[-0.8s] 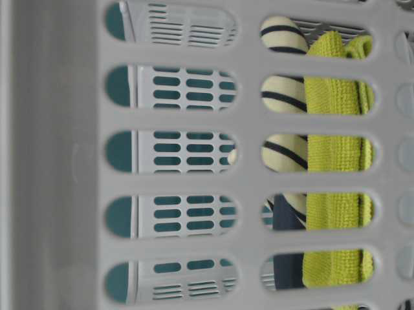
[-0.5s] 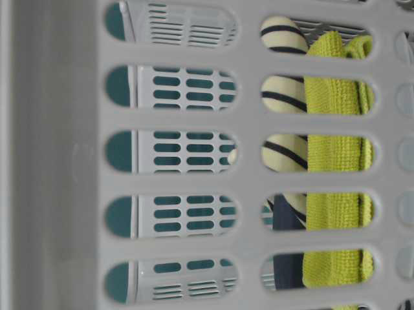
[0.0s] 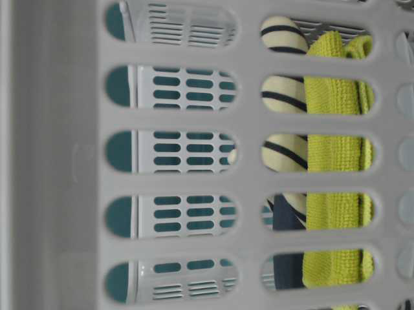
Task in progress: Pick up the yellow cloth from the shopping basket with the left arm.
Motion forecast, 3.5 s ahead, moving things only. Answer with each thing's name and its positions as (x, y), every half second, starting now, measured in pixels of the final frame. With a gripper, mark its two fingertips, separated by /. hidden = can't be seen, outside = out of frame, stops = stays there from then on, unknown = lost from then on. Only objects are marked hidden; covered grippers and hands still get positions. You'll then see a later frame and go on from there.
robot gripper: outside outside (303, 154)/(294, 181) (349, 163)/(344, 187) outside outside outside outside

